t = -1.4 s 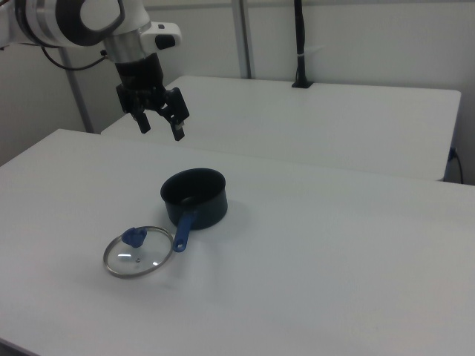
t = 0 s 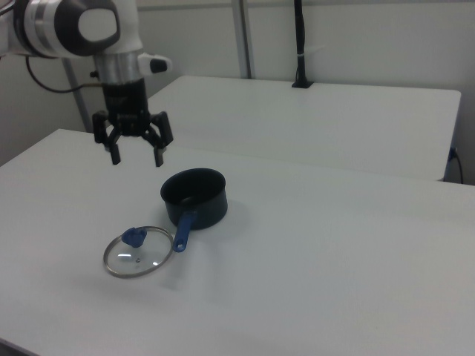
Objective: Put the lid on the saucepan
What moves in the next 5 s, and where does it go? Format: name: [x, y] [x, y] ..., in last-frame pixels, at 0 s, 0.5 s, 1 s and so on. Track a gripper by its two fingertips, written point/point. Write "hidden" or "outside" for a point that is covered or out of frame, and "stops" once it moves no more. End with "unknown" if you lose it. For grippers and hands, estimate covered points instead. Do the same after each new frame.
glass lid with blue knob: [138, 251] [138, 251] [138, 251] [138, 251] [138, 251] [138, 251] [137, 246] [132, 234] [143, 213] [169, 186] [179, 180]
gripper: [160, 165]/[121, 164] [138, 202]/[105, 200] [145, 220]/[113, 217] [146, 236]/[115, 234] [148, 237]/[119, 236] [151, 237]/[122, 235] [148, 240]/[124, 239] [143, 235]/[121, 234] [142, 197]/[120, 195] [176, 169]/[157, 164] [185, 176]/[172, 168]

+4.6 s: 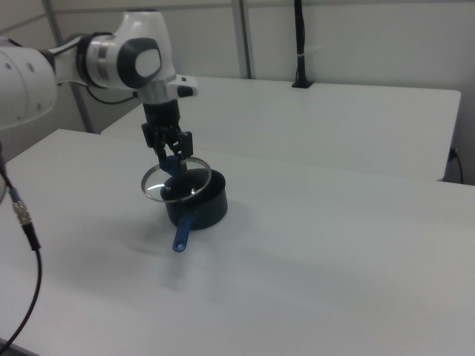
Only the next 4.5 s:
glass lid with blue knob: [176, 178] [180, 181] [184, 183] [188, 184] [191, 184] stops
gripper: [183, 172]/[165, 166] [186, 176]/[174, 167] [188, 182]/[179, 173] [192, 181]/[184, 171] [197, 180]/[188, 166] [198, 163]/[189, 147] [173, 142]/[161, 129] [156, 141]/[138, 130] [165, 140]/[135, 134] [174, 138]/[142, 134]

